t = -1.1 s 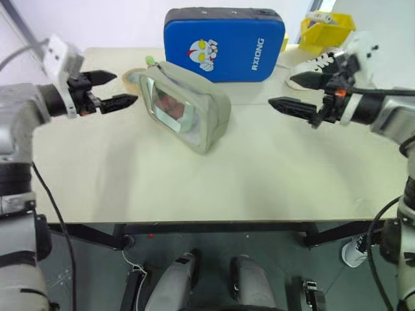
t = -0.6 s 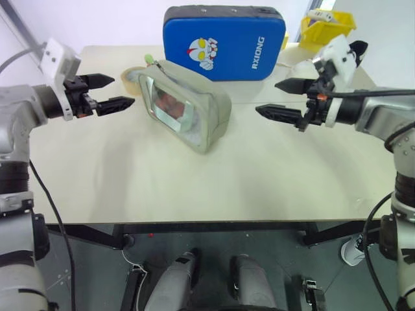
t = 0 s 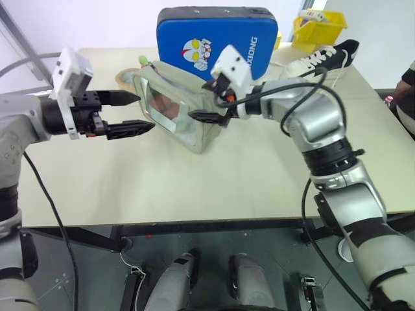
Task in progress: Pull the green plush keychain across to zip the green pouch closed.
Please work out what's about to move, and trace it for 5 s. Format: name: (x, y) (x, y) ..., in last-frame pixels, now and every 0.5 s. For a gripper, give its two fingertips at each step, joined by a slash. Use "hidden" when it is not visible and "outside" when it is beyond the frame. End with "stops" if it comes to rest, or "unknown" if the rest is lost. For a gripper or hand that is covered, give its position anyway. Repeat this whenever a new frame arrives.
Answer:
green pouch with clear window: (178, 106) (191, 107) (205, 108) (207, 110) (207, 109) (205, 112) (204, 128) stops
green plush keychain: (144, 62) (146, 74) (155, 84) (159, 87) (155, 88) (150, 94) (150, 113) (150, 113) (149, 114) (141, 103) (165, 96)
left gripper: (141, 98)/(155, 124) (136, 95)/(154, 120) (135, 93)/(154, 117) (135, 94)/(154, 118) (132, 96)/(151, 119) (128, 95)/(147, 119) (130, 91)/(148, 115) (114, 95)/(136, 112) (134, 100)/(151, 117) (137, 96)/(142, 103) (158, 86)/(162, 96)
right gripper: (201, 87)/(187, 114) (217, 98)/(213, 109) (244, 87)/(240, 104) (222, 86)/(216, 108) (207, 87)/(200, 104) (212, 88)/(205, 100) (207, 104)/(201, 124) (239, 115)/(235, 134) (238, 121)/(235, 128) (237, 122)/(234, 129) (234, 122)/(231, 129)

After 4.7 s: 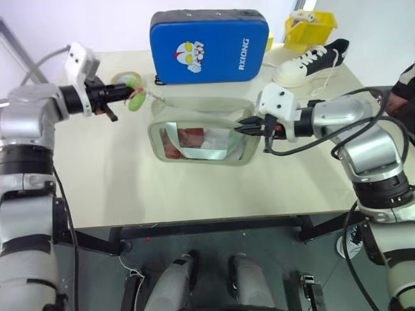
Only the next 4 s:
green plush keychain: (136, 95) (185, 97) (186, 98) (186, 98) (188, 98) (191, 97) (199, 94) hidden hidden
left gripper: (134, 89)/(135, 92) (175, 84)/(181, 98) (151, 107)/(161, 131) (150, 116)/(157, 130) (154, 119)/(159, 124) (156, 118)/(161, 123) (158, 118)/(163, 122) (161, 118)/(166, 122) (163, 118)/(167, 122)
right gripper: (237, 122)/(234, 129) (233, 122)/(230, 129) (230, 120)/(227, 127) (229, 118)/(225, 130) (211, 94)/(205, 116) (193, 85)/(187, 102) (202, 102)/(199, 108) (232, 130)/(229, 135) (252, 146)/(249, 151)

